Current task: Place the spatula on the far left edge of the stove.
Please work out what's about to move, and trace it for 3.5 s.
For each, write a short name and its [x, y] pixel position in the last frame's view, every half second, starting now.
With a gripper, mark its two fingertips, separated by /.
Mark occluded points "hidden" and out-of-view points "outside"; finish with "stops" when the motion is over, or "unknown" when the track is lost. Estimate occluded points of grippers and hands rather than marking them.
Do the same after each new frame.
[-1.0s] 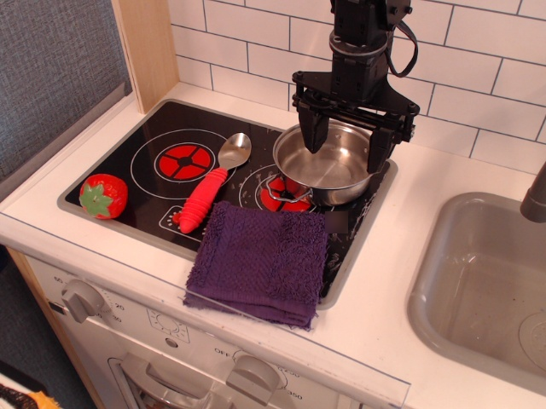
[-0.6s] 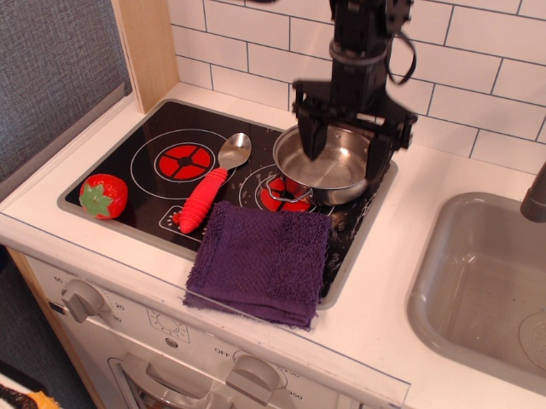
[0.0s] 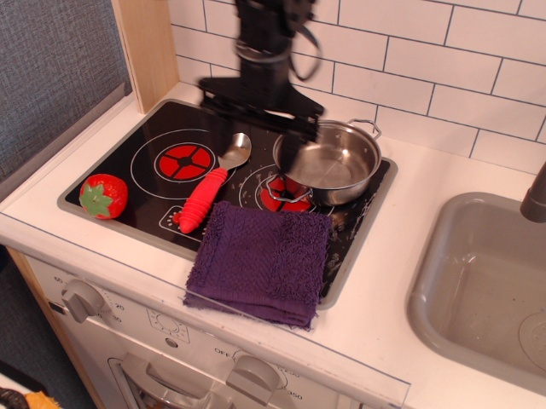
red-handled metal spoon: [214, 182] [214, 182] [213, 183] [211, 173] [211, 115] [184, 119] [185, 125] [185, 128]
black robot gripper: [221, 153]/[285, 173] [185, 171]/[245, 184] [180, 189]/[228, 197] [194, 180]/[224, 185] [193, 125]/[222, 130] [167, 129]/[194, 133] [164, 124]/[202, 134] [163, 115]/[208, 128]

